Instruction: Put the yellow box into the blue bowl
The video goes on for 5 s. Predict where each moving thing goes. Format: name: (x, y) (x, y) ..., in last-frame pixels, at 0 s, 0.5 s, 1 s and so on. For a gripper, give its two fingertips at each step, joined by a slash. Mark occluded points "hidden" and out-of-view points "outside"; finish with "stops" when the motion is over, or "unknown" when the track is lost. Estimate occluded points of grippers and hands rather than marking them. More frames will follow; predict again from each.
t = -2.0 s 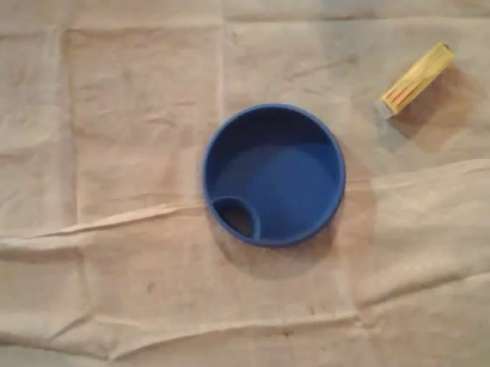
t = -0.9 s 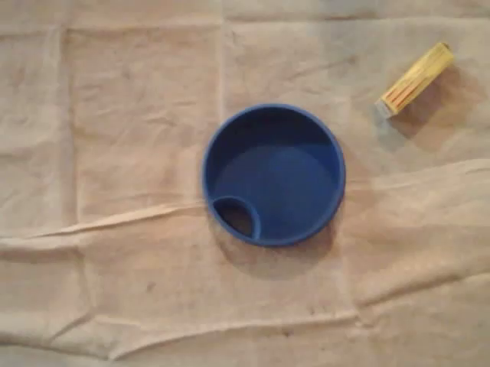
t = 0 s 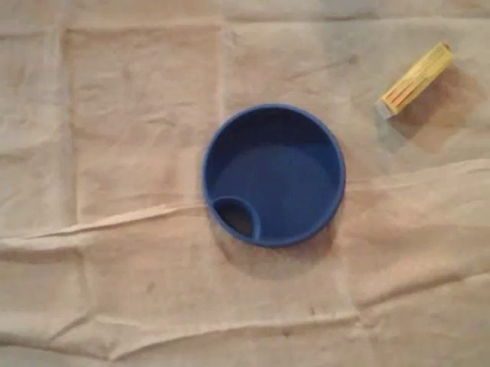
yellow box: (414, 81) (414, 81) (414, 81) (414, 81) (414, 81) (414, 81) (414, 81) (414, 81) (414, 81) (414, 81) (402, 70)
black gripper: outside outside outside (453, 8)/(468, 16) (446, 18)/(479, 43) (435, 20)/(476, 56) (429, 32)/(469, 69) (429, 38)/(471, 75) (426, 42)/(465, 79) (417, 41)/(455, 78) (417, 40)/(437, 61)

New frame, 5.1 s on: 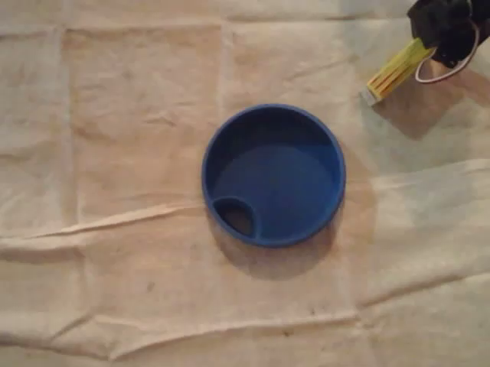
yellow box: (400, 68) (409, 57) (418, 32) (345, 90) (281, 139) (275, 162) (313, 183) (321, 185) stops
black gripper: (416, 40)/(435, 59) (424, 25)/(443, 45) (434, 2)/(453, 14) (375, 62)/(388, 83) (321, 116)/(329, 144) (300, 135)/(304, 168) (302, 136)/(307, 172) (308, 117)/(310, 133) (317, 76)/(317, 84) outside outside

